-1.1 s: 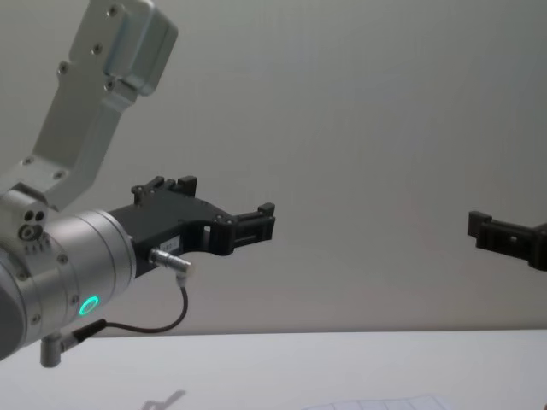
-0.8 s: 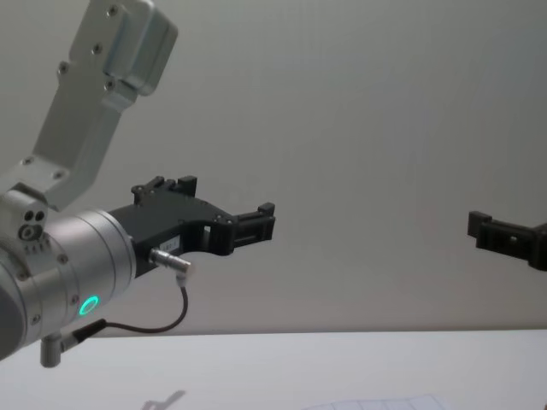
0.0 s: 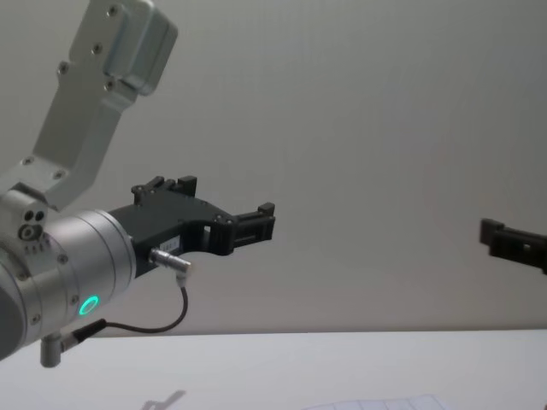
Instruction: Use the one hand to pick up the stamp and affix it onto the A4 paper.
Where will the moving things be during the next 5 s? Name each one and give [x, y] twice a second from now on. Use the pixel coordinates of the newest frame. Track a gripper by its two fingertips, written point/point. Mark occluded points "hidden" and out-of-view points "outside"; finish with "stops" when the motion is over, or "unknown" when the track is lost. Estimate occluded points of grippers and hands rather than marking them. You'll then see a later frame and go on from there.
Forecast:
wooden block stamp: [545, 407] [545, 407] [545, 407] [545, 407] [545, 407] [545, 407] [545, 407] [532, 386] [500, 333] [471, 338] [475, 395]
right gripper: [486, 231]/[545, 210] outside outside outside outside outside outside outside [497, 342]/[522, 331] [475, 357]/[502, 346] outside

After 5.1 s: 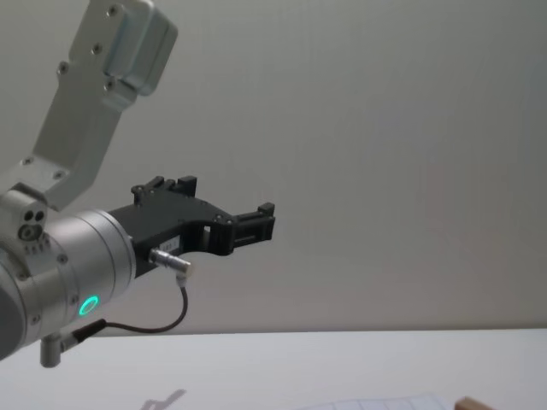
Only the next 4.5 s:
wooden block stamp: [477, 408] hidden hidden hidden [491, 349] [524, 336] hidden hidden hidden hidden
white grid paper sheet: [386, 404] [392, 406] [391, 405] [369, 400] stops

